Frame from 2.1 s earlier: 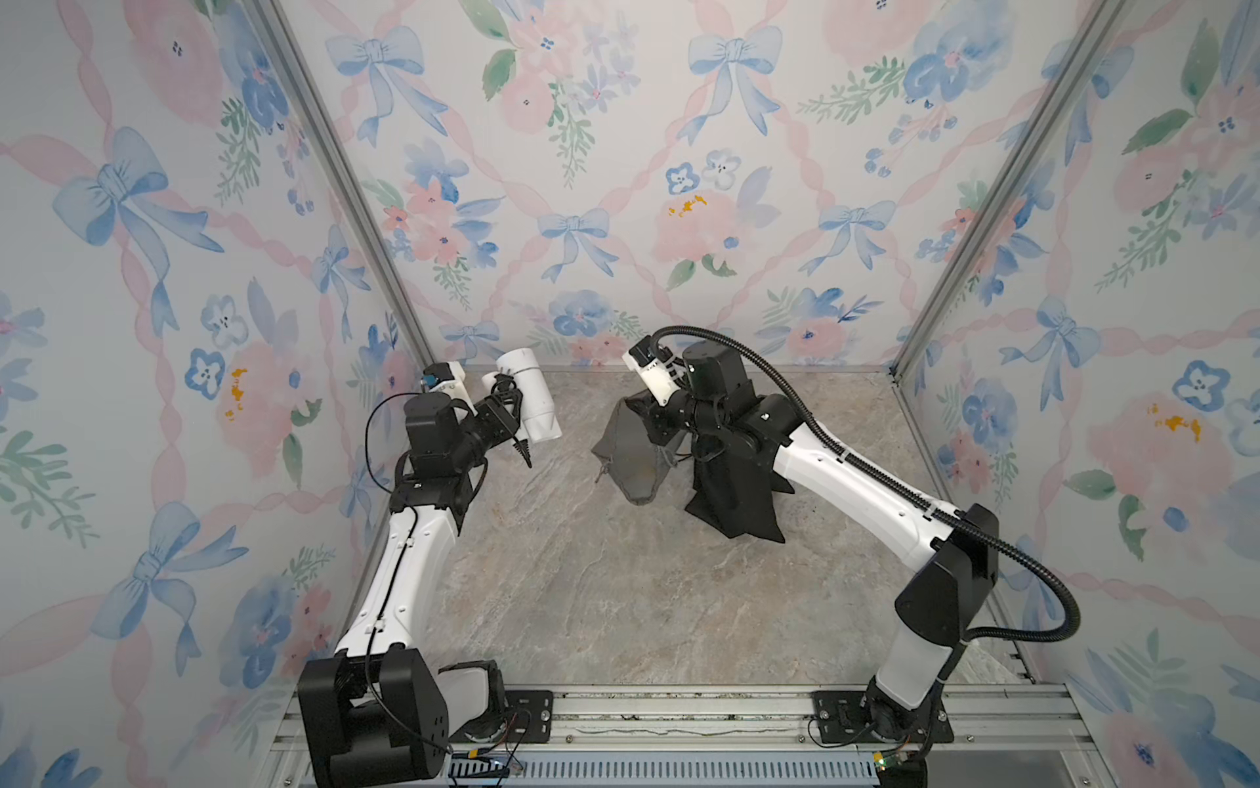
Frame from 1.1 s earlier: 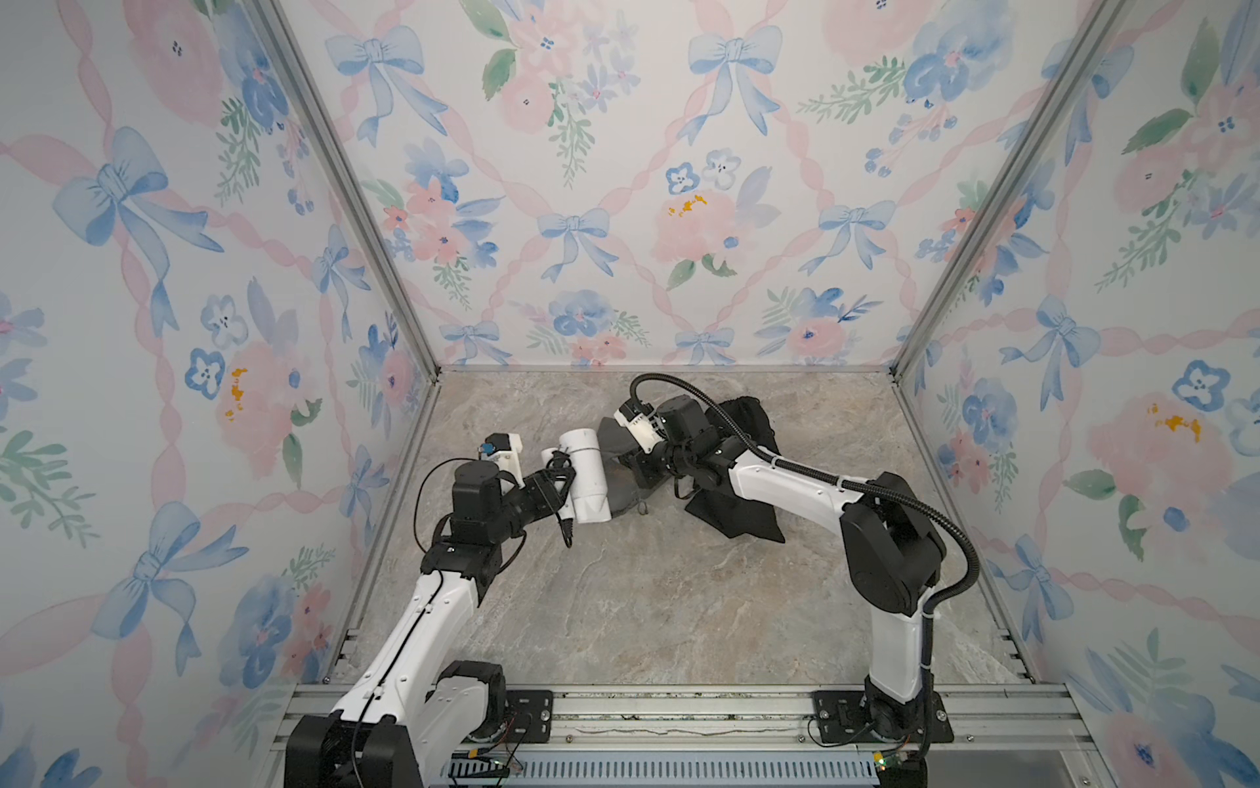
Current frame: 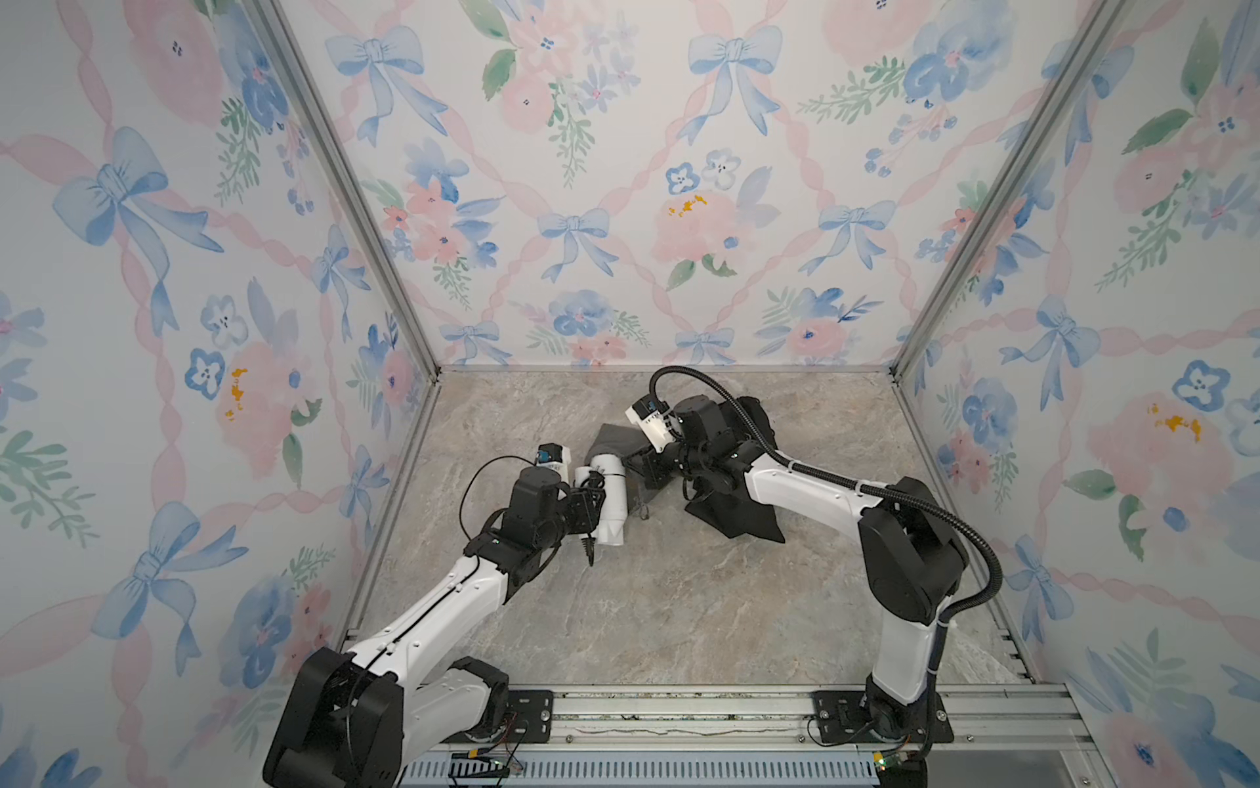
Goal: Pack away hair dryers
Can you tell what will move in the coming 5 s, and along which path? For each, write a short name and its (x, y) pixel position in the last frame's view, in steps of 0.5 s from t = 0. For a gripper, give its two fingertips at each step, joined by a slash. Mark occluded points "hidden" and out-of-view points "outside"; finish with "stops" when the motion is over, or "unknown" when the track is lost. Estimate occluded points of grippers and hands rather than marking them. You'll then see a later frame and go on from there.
white hair dryer: (604, 502) (614, 508) (616, 512) (612, 510) (616, 504) (617, 501) (617, 493) (620, 500) (621, 483) (626, 490) (626, 502)
robot's left gripper: (583, 497)/(603, 495) (598, 498)/(618, 501) (604, 501)/(624, 506) (596, 498)/(616, 503) (604, 492)/(624, 498) (601, 479)/(621, 484) (598, 475)/(618, 479) (608, 487)/(627, 491) (603, 466)/(621, 465) (607, 482)/(624, 480) (604, 496)/(622, 492)

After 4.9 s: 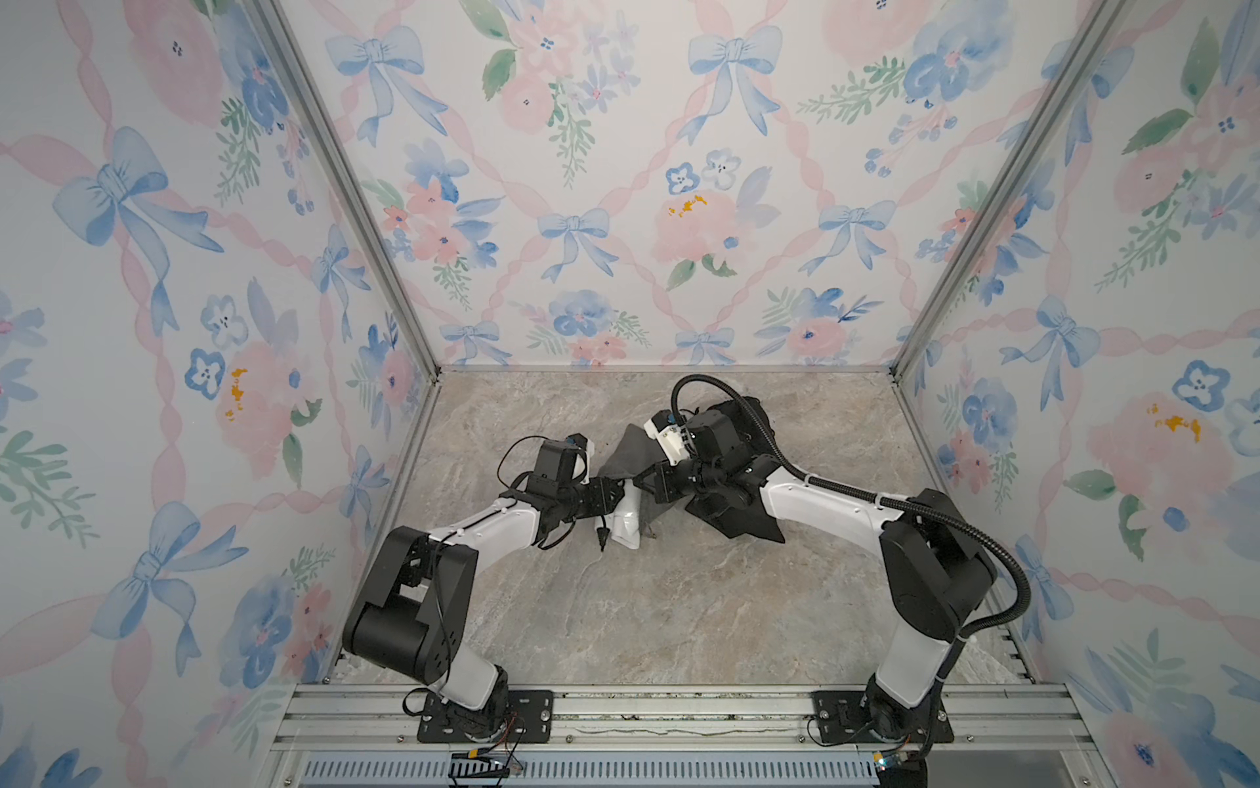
white hair dryer: (626, 504) (624, 499) (627, 499) (636, 496) (637, 488) (639, 480) (643, 474) (647, 470) stops
grey drawstring pouch: (646, 473) (640, 469) (642, 468) (652, 467) (655, 462) (658, 458) (659, 455) (659, 452) stops
robot's left gripper: (604, 498)/(621, 494) (597, 500)/(623, 494) (591, 501)/(621, 495) (578, 502)/(607, 495) (571, 515)/(597, 507) (587, 516)/(613, 511) (596, 505)/(623, 500) (608, 496)/(632, 491) (605, 483)/(627, 478) (610, 487)/(629, 481) (614, 478)/(632, 471)
robot's right gripper: (634, 482)/(634, 482) (628, 472)/(628, 472) (629, 474)/(629, 474) (635, 463)/(636, 463) (638, 450)/(639, 451) (645, 435)/(646, 435) (648, 429)/(648, 430) (649, 427)/(649, 427) (649, 421)/(649, 421) stops

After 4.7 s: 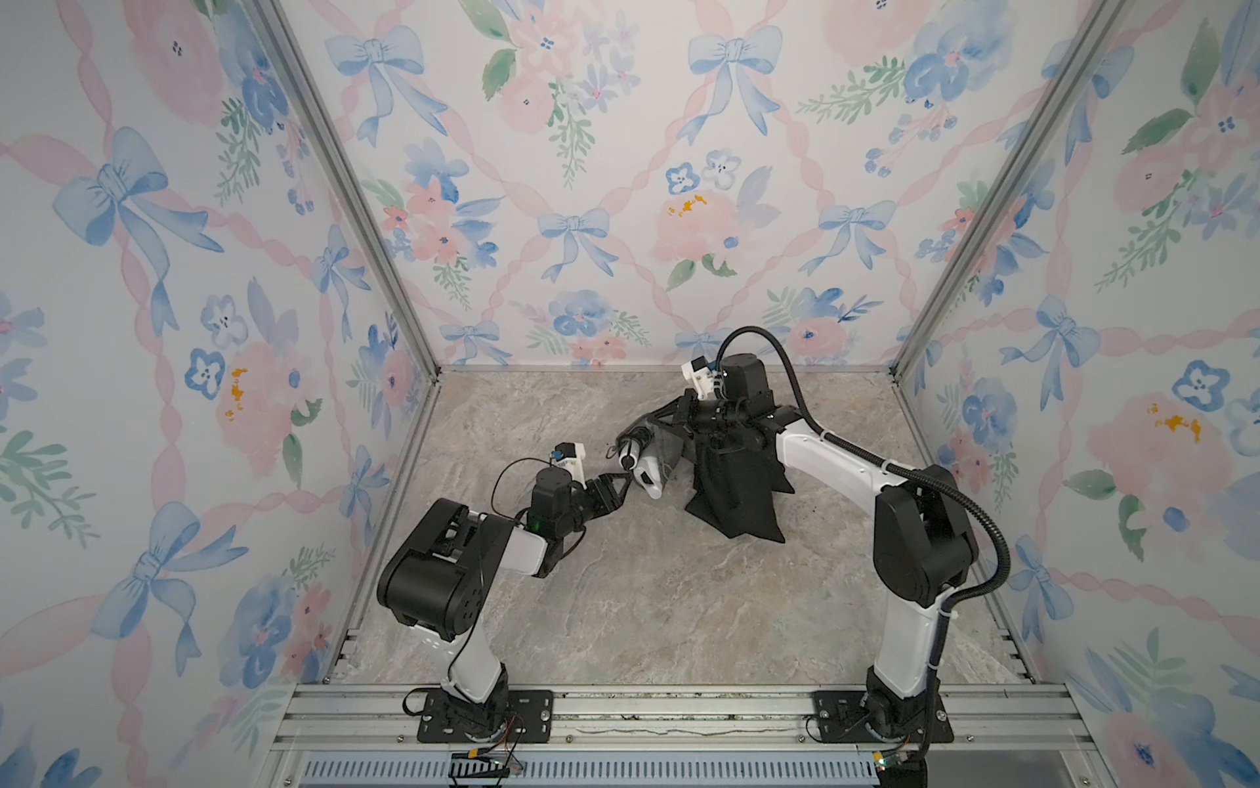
white hair dryer: (646, 465) (646, 457) (646, 450) (647, 442) (648, 438) (639, 450) (629, 470) (636, 464) hidden hidden hidden
grey drawstring pouch: (658, 447) (657, 443) (656, 440) (652, 443) (644, 453) (639, 458) (637, 464) (645, 459) (647, 443) (657, 431) (664, 429)
robot's left gripper: (611, 486)/(630, 479) (619, 469)/(633, 464) (629, 454)/(630, 454) (628, 415)/(629, 415) (621, 406)/(622, 406) (601, 438)/(602, 438) (607, 476)/(608, 476) stops
robot's right gripper: (650, 416)/(650, 417) (650, 416)/(650, 417) (652, 414)/(653, 415) (685, 399)/(686, 400) (694, 398)/(695, 398) (677, 394)/(677, 394) (648, 405)/(649, 404) (637, 404)/(641, 403) (637, 413)/(643, 410) (644, 414)/(659, 409) (671, 390)/(698, 392)

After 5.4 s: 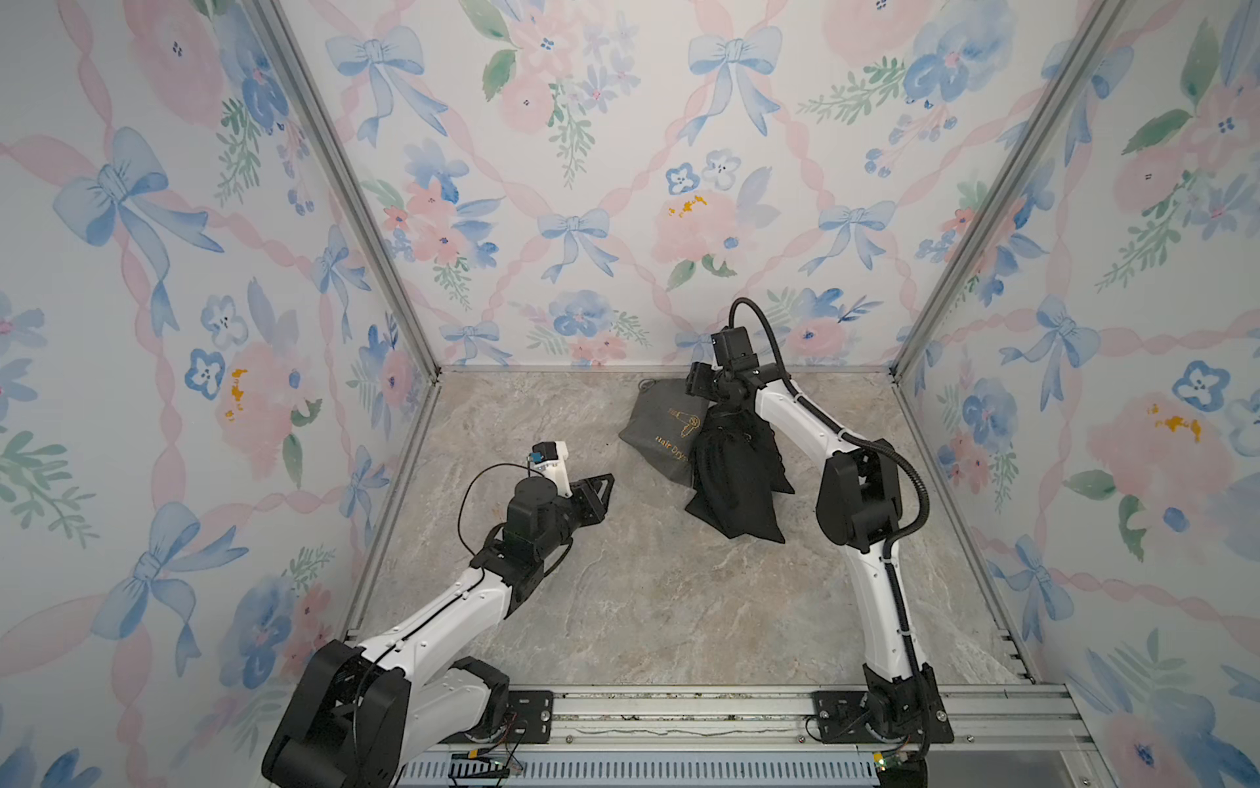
grey drawstring pouch: (665, 427) (664, 427) (652, 436) (640, 458) (629, 476) (627, 476) (630, 492) (618, 503) (608, 495) (601, 481) (598, 479)
robot's left gripper: (601, 481)/(612, 478) (592, 488)/(603, 485) (587, 490)/(598, 486) (556, 477)/(565, 473) (538, 481)/(552, 471) (530, 464)/(544, 452) stops
robot's right gripper: (686, 380)/(712, 386) (683, 382)/(689, 383) (668, 385)/(669, 385) (629, 408)/(630, 408) (613, 437)/(613, 436) (604, 423)/(604, 423) (608, 440)/(608, 439) (616, 500)/(615, 490) (595, 487)/(602, 460) (594, 523)/(611, 497) (611, 519)/(619, 507)

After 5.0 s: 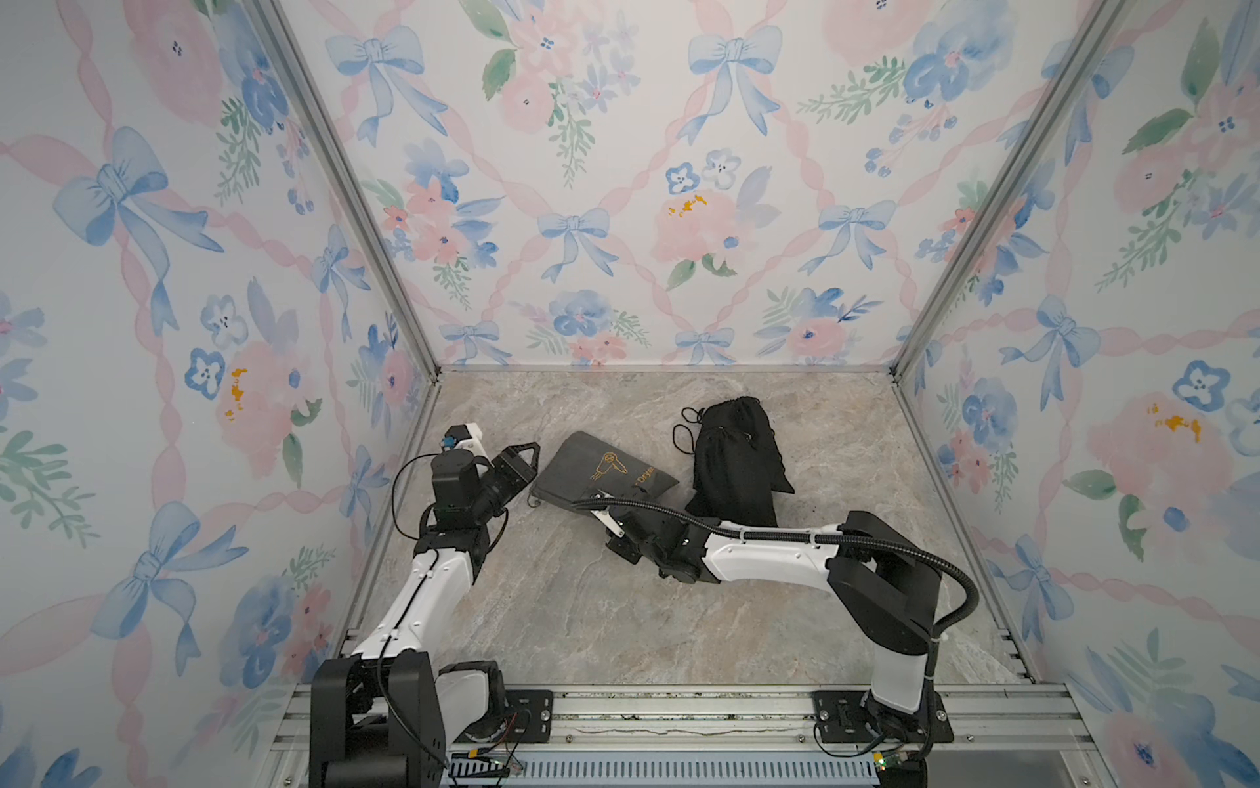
grey drawstring pouch: (598, 479) (612, 482) (618, 483) (623, 483) (624, 483) (631, 486) (639, 490) stops
robot's left gripper: (524, 460)/(537, 447) (524, 460)/(537, 447) (524, 462)/(538, 449) (520, 463)/(536, 448) (492, 470)/(507, 451) (494, 476)/(508, 457) (520, 485)/(535, 467) (554, 509)/(565, 497) (568, 526)/(578, 508) (575, 537)/(582, 517) (582, 530)/(586, 517)
robot's right gripper: (611, 519)/(619, 507) (658, 485)/(660, 483) (649, 477)/(671, 464) (581, 546)/(605, 528) (565, 540)/(590, 525) (630, 532)/(631, 531) (680, 528)/(681, 528) (693, 521)/(694, 521) stops

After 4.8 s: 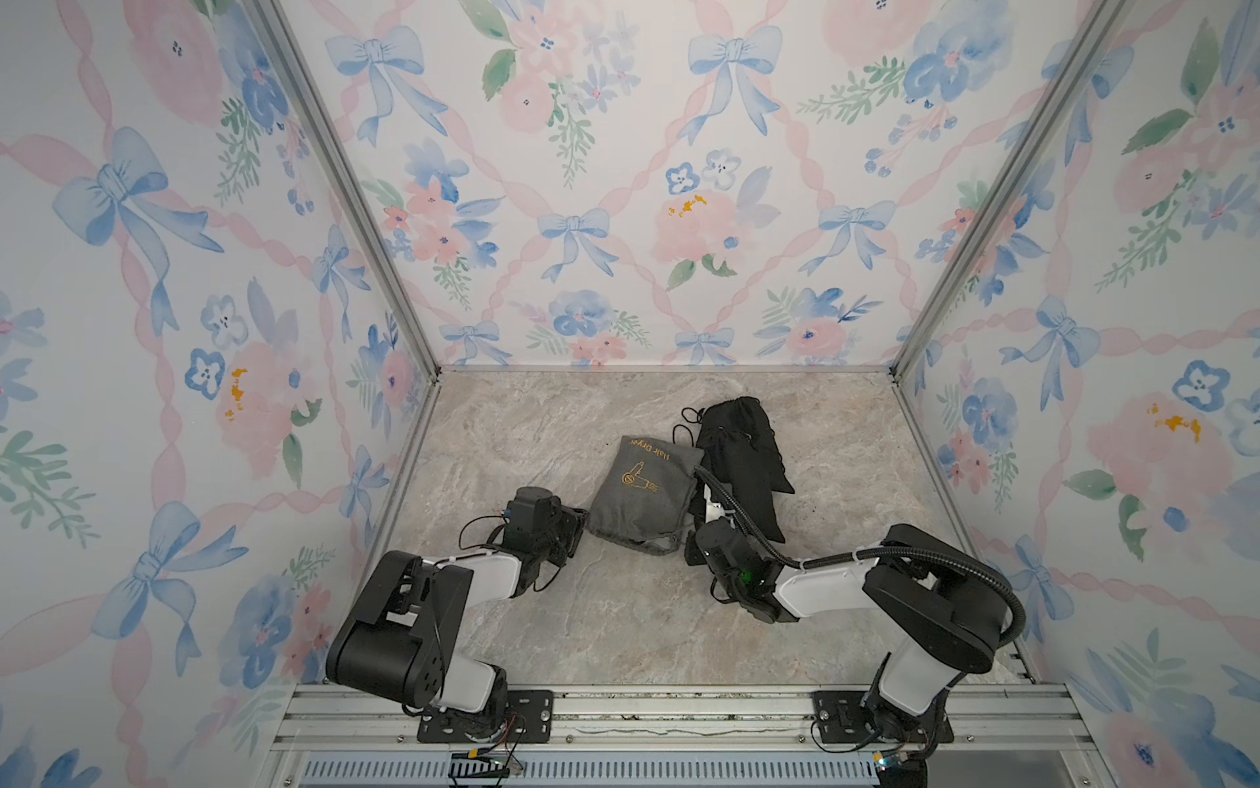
grey drawstring pouch: (644, 492) (643, 491) (642, 490) (642, 489) (641, 491) (640, 492) (640, 492) (640, 492) (640, 492) (644, 485) (644, 459)
robot's left gripper: (581, 532)/(586, 514) (583, 528)/(583, 527) (563, 509)/(564, 508) (535, 507)/(536, 506) (543, 510)/(544, 509) (551, 512)/(551, 511) (554, 513)/(555, 512) (555, 510)/(555, 509) (555, 507)/(556, 506) (553, 489)/(553, 488) (533, 453)/(534, 452)
robot's right gripper: (696, 517)/(697, 517) (700, 514)/(701, 514) (712, 516)/(713, 516) (719, 519)/(720, 519) (692, 536)/(693, 535) (666, 559)/(683, 548) (661, 560)/(674, 545) (664, 563)/(674, 549) (670, 550)/(670, 549) (703, 524)/(704, 523) (759, 479)/(761, 479)

